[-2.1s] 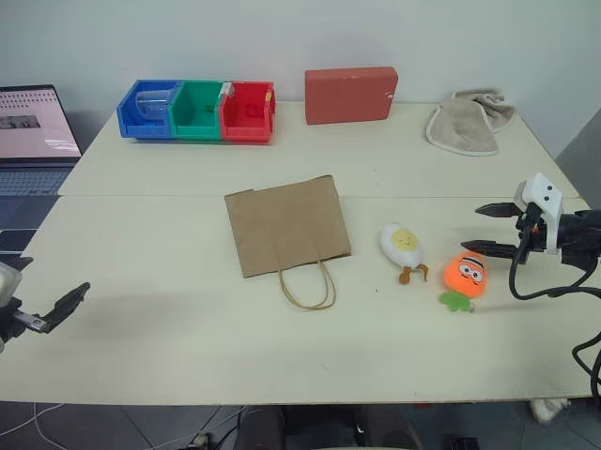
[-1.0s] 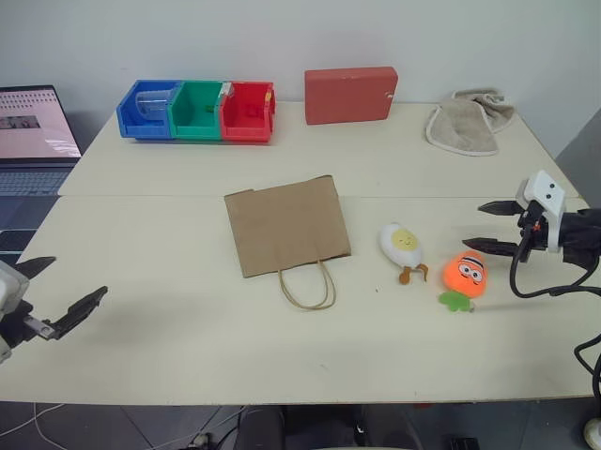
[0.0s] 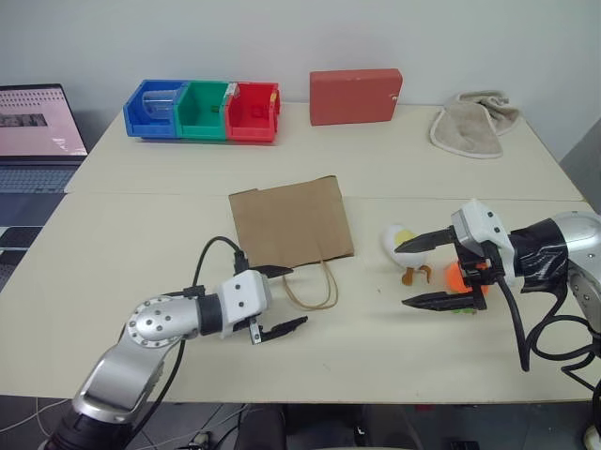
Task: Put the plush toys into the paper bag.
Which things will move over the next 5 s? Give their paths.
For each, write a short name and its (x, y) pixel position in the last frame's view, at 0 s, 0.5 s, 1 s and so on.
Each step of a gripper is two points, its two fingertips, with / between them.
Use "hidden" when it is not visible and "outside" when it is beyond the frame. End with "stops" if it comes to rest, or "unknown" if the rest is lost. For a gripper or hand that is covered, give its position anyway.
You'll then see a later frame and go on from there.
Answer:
brown paper bag: (288, 228) (290, 226) (293, 223) (295, 220) (292, 213) (290, 204) (288, 195) (290, 201) (292, 206) (298, 207) (304, 207)
left gripper: (293, 271)/(308, 318) (298, 260)/(308, 296) (300, 246)/(307, 265) (302, 232)/(306, 235) (292, 188)/(296, 192) (279, 134)/(284, 139) (266, 81)/(272, 85) (277, 131)/(283, 136) (289, 172)/(295, 175) (305, 180)/(310, 184) (323, 185)/(328, 189)
right gripper: (394, 250)/(402, 302) (371, 258)/(375, 296) (343, 261)/(345, 282) (316, 264)/(314, 268) (309, 251)/(307, 255) (307, 246)/(305, 249) (305, 240)/(302, 244) (307, 231)/(304, 234) (309, 220)/(307, 224) (351, 233)/(348, 239) (397, 243)/(392, 252)

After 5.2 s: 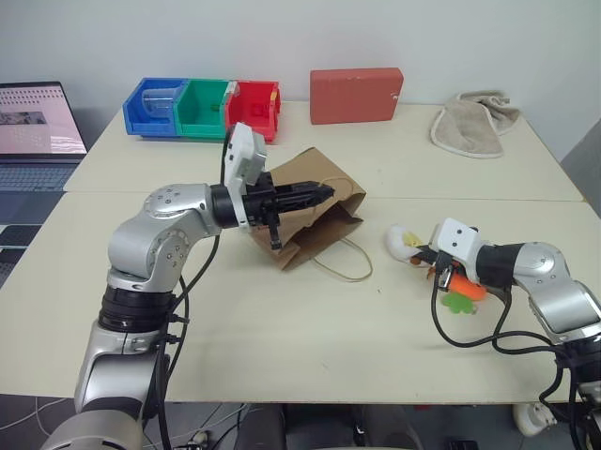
brown paper bag: (306, 207) (303, 208) (300, 208) (295, 205) (294, 203) (298, 206) (299, 208) (298, 209) (296, 207) stops
fried egg plush toy: (407, 247) (360, 242) (303, 237) (286, 222) (285, 222) (289, 226) (291, 228) (290, 229) (289, 227) stops
orange carrot plush toy: (464, 280) (464, 280) (464, 280) (464, 280) (464, 280) (464, 280) (470, 280) (462, 269) (372, 249) (315, 223) (309, 214)
left gripper: (330, 188)/(334, 191) (318, 186)/(324, 191) (303, 183)/(309, 187) (293, 160)/(299, 165) (288, 152)/(294, 157) (291, 162)/(297, 166) (292, 171)/(298, 175) (292, 172)/(298, 177) (289, 161)/(295, 166) stops
right gripper: (415, 247)/(410, 257) (371, 242)/(367, 251) (316, 235)/(313, 244) (299, 214)/(292, 233) (310, 203)/(301, 242) (401, 228)/(391, 274) (463, 254)/(453, 292) (465, 257)/(459, 278) (382, 241)/(376, 256) (322, 217)/(316, 229) (312, 209)/(301, 225)

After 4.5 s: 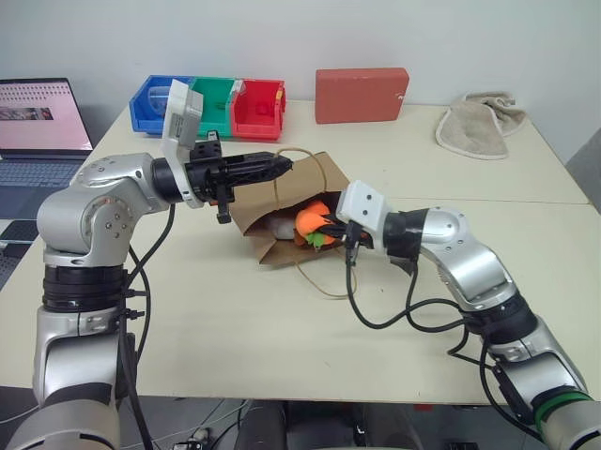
brown paper bag: (294, 207) (294, 205) (295, 207) (294, 208) (293, 208) (295, 209) (319, 205) (328, 203) (328, 203) (331, 204) (336, 205)
fried egg plush toy: (285, 227) (285, 228) (285, 230) (282, 232) (283, 231) (284, 231) (306, 218) (314, 215) hidden hidden hidden
orange carrot plush toy: (315, 223) (309, 214) (308, 214) (305, 216) (305, 216) (307, 216) (327, 208) (333, 206) stops
left gripper: (286, 159)/(293, 164) (286, 159)/(293, 164) (288, 157)/(295, 162) (289, 156)/(295, 160) (287, 157)/(294, 162) (285, 151)/(292, 156) (297, 121)/(303, 125) (286, 112)/(297, 129) (259, 162)/(275, 188) (260, 191)/(277, 216) (279, 195)/(297, 221)
right gripper: (322, 217)/(316, 229) (312, 209)/(301, 225) (311, 199)/(306, 240) (340, 223)/(328, 264) (348, 253)/(340, 264) (348, 254)/(347, 258) (382, 207)/(380, 210) (417, 153)/(402, 168) (429, 159)/(414, 197) (416, 189)/(411, 239) (407, 198)/(403, 250)

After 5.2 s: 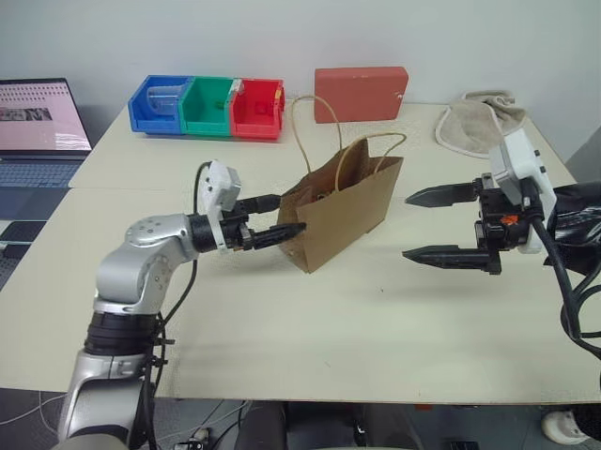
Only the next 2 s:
brown paper bag: (337, 205) (337, 205) (354, 216) (373, 229) (393, 243)
left gripper: (286, 199)/(306, 226) (301, 197)/(324, 217) (320, 210)/(331, 220) (334, 217)/(342, 226) (348, 225)/(353, 232)
right gripper: (405, 201)/(402, 253) (399, 195)/(394, 249) (423, 207)/(412, 261) (453, 220)/(436, 273) (483, 233)/(460, 285)

